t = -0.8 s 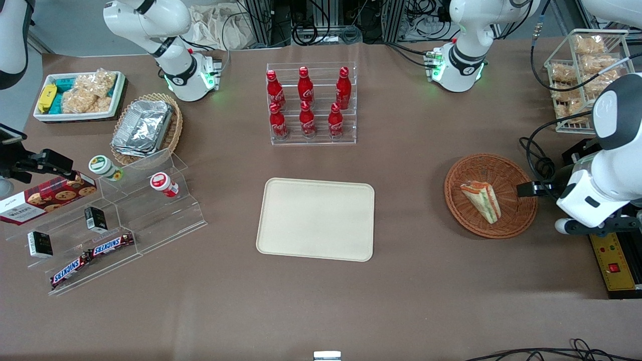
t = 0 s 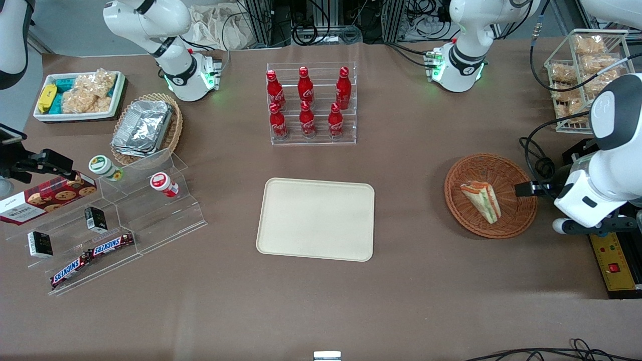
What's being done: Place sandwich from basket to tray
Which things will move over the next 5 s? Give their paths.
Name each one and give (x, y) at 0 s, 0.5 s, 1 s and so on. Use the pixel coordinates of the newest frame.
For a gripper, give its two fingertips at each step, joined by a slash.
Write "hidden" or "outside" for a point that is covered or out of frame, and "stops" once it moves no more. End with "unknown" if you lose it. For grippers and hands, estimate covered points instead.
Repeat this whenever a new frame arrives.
wrapped triangular sandwich: (481, 200) (481, 200) (481, 200) (481, 200) (481, 200) (481, 200) (481, 200) (482, 199) (507, 193) hidden hidden
gripper: (520, 195)/(558, 192) (518, 194)/(556, 191) (497, 191)/(531, 188) (481, 195)/(511, 192) (479, 199)/(505, 191) (480, 206)/(504, 194) (475, 208)/(496, 197) (481, 205)/(488, 201) (503, 196)/(508, 194) (505, 194)/(510, 192) (422, 207)/(428, 206)

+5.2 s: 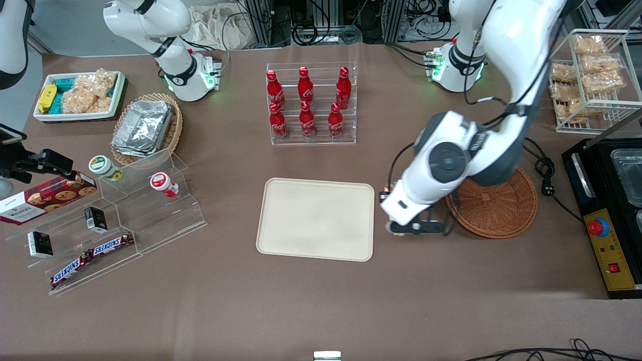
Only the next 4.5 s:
gripper: (395, 209)/(400, 209) (366, 210)/(370, 210) (361, 212)/(366, 212) (348, 210)/(370, 212) (346, 208)/(372, 210) (354, 208)/(383, 208) (399, 216)/(430, 211) (464, 198)/(497, 190) (503, 181)/(541, 177) (512, 180)/(551, 177)

